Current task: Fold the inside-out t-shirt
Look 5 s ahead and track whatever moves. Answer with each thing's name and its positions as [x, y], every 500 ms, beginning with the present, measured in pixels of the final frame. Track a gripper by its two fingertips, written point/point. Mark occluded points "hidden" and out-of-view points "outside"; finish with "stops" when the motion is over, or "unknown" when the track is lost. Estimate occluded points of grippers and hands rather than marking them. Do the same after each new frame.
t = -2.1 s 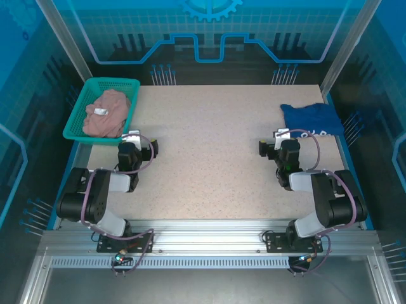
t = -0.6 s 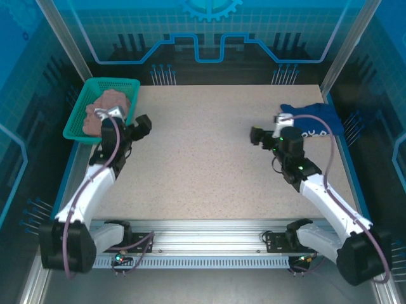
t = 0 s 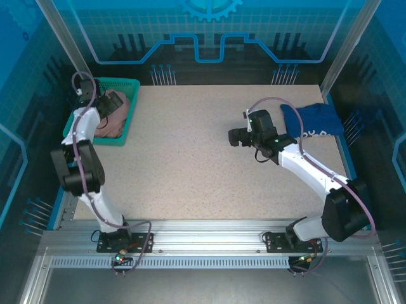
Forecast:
pink t-shirt: [107, 115] [108, 115] [124, 105] [181, 73] [211, 148] [210, 150] [212, 143] [200, 135] [187, 136] [214, 162] [214, 162]
robot's left gripper: [99, 115]/[116, 102] [109, 123]/[121, 117] [104, 92]/[105, 91] [157, 74]/[158, 74] [205, 116]/[216, 115] [173, 154]/[190, 152] [185, 160]/[191, 159] [178, 85]/[178, 85] [185, 88]/[189, 88] [193, 150]/[209, 152] [221, 185]/[229, 192]
robot's right gripper: [234, 134]/[256, 131] [232, 137]/[254, 134] [234, 136]/[257, 133] [255, 118]/[280, 116] [256, 133]/[280, 132] [213, 185]/[225, 181] [223, 161]/[223, 161] [253, 87]/[253, 87] [258, 81]/[258, 81] [257, 135]/[267, 136] [258, 134]/[269, 136]

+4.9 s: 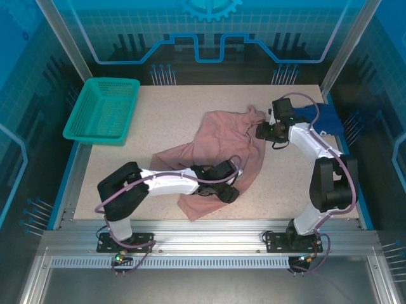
pink t-shirt: [214, 162] [214, 162] [214, 153] [217, 142] [220, 131] [221, 137] [219, 143] [219, 143] [219, 143] [219, 141] [221, 136]
robot's left gripper: [223, 185]/[234, 194] [222, 185]/[223, 186] [216, 173]/[216, 173] [161, 92]/[161, 92] [154, 67]/[154, 67] [180, 88]/[194, 90] [166, 149]/[182, 148] [214, 188]/[220, 202] [221, 194]/[222, 200] [220, 187]/[220, 187] [217, 150]/[217, 150]
robot's right gripper: [259, 134]/[270, 136] [242, 135]/[250, 137] [247, 124]/[247, 124] [301, 60]/[301, 60] [316, 52]/[316, 52] [252, 82]/[260, 84] [242, 141]/[255, 140] [248, 158]/[260, 159] [248, 156]/[260, 156] [250, 153]/[262, 153] [222, 182]/[230, 175]

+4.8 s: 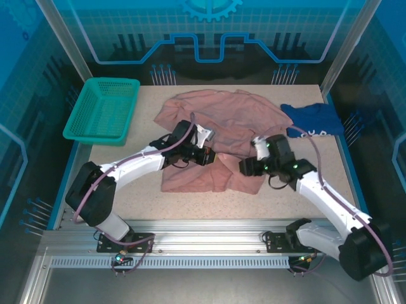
pink t-shirt: [219, 138] [222, 134] [222, 135] [222, 137] [222, 138] [221, 133] [218, 130] [214, 130] [208, 134] [209, 133] [210, 136]
robot's left gripper: [216, 158]/[216, 158] [217, 138]/[217, 138] [217, 133]/[217, 133] [230, 127]/[230, 127] [246, 124]/[246, 124] [245, 115]/[245, 115] [233, 96]/[233, 96] [165, 79]/[165, 79] [159, 94]/[159, 94] [161, 121]/[161, 120] [161, 150]/[172, 144]
robot's right gripper: [240, 165]/[252, 162] [212, 178]/[218, 172] [217, 149]/[226, 146] [214, 143]/[226, 138] [215, 134]/[232, 129] [211, 138]/[229, 131] [214, 141]/[226, 135] [220, 147]/[221, 147] [208, 136]/[209, 136] [218, 102]/[218, 102] [219, 102]/[219, 102]

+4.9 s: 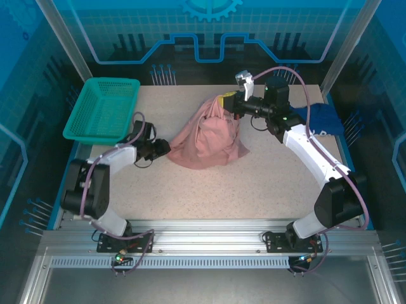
pink t-shirt: [210, 137] [211, 135] [212, 133] [213, 132] [226, 151] [227, 153] [217, 137] [206, 121] [215, 156] [219, 158] [216, 141]
robot's left gripper: [161, 152]/[168, 149] [189, 125]/[201, 123] [211, 121]/[214, 120] [179, 119]/[180, 119] [180, 133]/[192, 130] [209, 144]/[219, 145] [216, 124]/[216, 124] [178, 93]/[178, 93] [173, 132]/[179, 131] [208, 150]/[220, 155] [216, 117]/[216, 117]
robot's right gripper: [220, 99]/[220, 98] [218, 115]/[218, 115] [218, 116]/[218, 116] [240, 90]/[240, 90] [236, 116]/[236, 116] [239, 126]/[239, 126] [252, 110]/[252, 110] [259, 93]/[259, 93] [241, 125]/[241, 125] [238, 128]/[238, 128] [246, 104]/[246, 104]

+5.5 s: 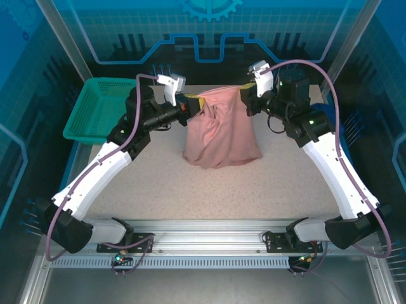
pink t-shirt: [222, 130] [228, 160] [228, 169] [228, 169] [226, 163] [222, 146] [221, 150] [219, 153] [214, 155] stops
robot's left gripper: [202, 98]/[202, 98] [226, 181]/[228, 185] [216, 169]/[225, 176] [230, 172]/[236, 177] [217, 142]/[217, 142] [195, 110]/[195, 110] [205, 117]/[205, 117] [196, 118]/[196, 118] [171, 122]/[181, 119] [192, 166]/[203, 167] [206, 168]/[212, 169]
robot's right gripper: [242, 89]/[242, 89] [247, 135]/[247, 135] [260, 160]/[260, 160] [262, 159]/[262, 159] [261, 145]/[261, 145] [252, 118]/[252, 118] [247, 124]/[256, 122] [234, 171]/[245, 169] [232, 162]/[233, 162] [230, 158]/[231, 158] [231, 158]/[231, 158]

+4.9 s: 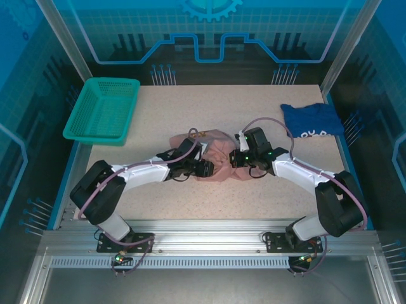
robot's left gripper: [204, 168]/[212, 170] [204, 151]/[204, 151] [175, 130]/[175, 130] [172, 140]/[172, 140] [171, 139]/[171, 139] [172, 146]/[172, 146] [179, 161]/[179, 161] [170, 170]/[176, 168] [185, 163]/[197, 165] [211, 157]/[214, 158] [215, 148]/[215, 148]
robot's right gripper: [231, 158]/[231, 158] [235, 148]/[235, 148] [214, 154]/[218, 152] [227, 157]/[237, 155] [231, 135]/[231, 135] [251, 153]/[254, 153] [225, 166]/[236, 159] [223, 154]/[223, 154] [221, 148]/[221, 148] [222, 149]/[222, 149] [236, 139]/[239, 138]

